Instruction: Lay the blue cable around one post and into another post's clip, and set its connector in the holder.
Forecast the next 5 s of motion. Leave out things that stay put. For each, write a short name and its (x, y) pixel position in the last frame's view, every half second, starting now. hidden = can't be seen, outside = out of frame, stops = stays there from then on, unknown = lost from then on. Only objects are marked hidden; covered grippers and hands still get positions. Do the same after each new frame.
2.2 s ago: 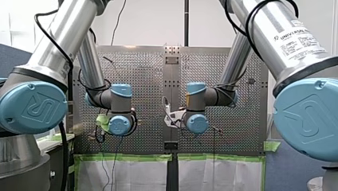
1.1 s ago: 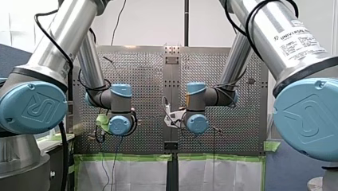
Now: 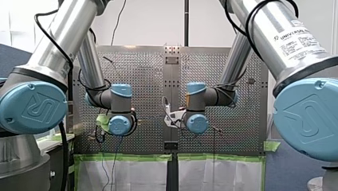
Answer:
blue cable: (125, 134) (125, 134) (125, 134) (125, 134) (125, 134) (124, 134) (124, 135) (123, 131) (120, 124) (118, 117) (115, 112)
robot's left gripper: (133, 116) (133, 116) (133, 116) (133, 116) (132, 116) (132, 116) (131, 121) (132, 118) (128, 107) (127, 90) (122, 72)
robot's right gripper: (183, 113) (183, 113) (183, 113) (183, 113) (183, 113) (183, 113) (175, 98) (175, 103) (176, 100) (178, 82) (177, 68)

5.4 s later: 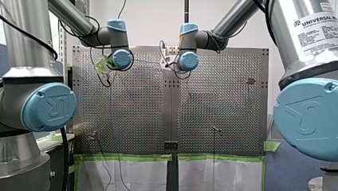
blue cable: (112, 108) (109, 103) (107, 100) (102, 99) (102, 100) (102, 101) (100, 100) (104, 95) (107, 89) (110, 84) (113, 84)
robot's left gripper: (120, 58) (117, 39) (109, 29) (108, 43) (103, 46) (98, 39) (91, 50) (82, 55) (88, 58) (90, 68) (96, 70)
robot's right gripper: (178, 65) (173, 66) (169, 62) (163, 53) (162, 51) (163, 51) (158, 52) (159, 42) (162, 49) (173, 64) (180, 73)

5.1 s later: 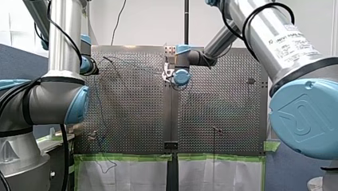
blue cable: (114, 83) (121, 84) (128, 89) (133, 92) (138, 94) (141, 94) (144, 89) (146, 84) (147, 84) (146, 87) (144, 93)
robot's right gripper: (181, 76) (185, 99) (196, 123) (214, 146) (229, 169) (235, 159) (243, 136) (254, 142) (266, 147) (265, 156) (253, 150)

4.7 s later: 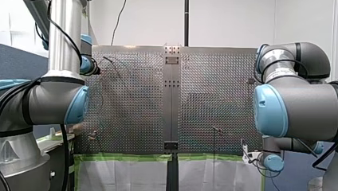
blue cable: (146, 90) (143, 95) (142, 99) stops
robot's left gripper: (97, 70) (97, 70) (97, 70) (98, 70) (98, 71) (99, 73) (100, 69) (98, 67) (100, 64) (101, 64) (100, 61)
robot's right gripper: (259, 156) (252, 145) (257, 144) (252, 134) stops

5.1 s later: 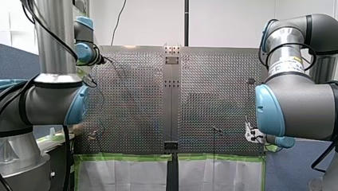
robot's left gripper: (100, 60) (98, 43) (99, 42) (108, 35) (109, 26) (109, 37) (109, 38) (110, 38) (110, 38) (111, 37) (102, 40)

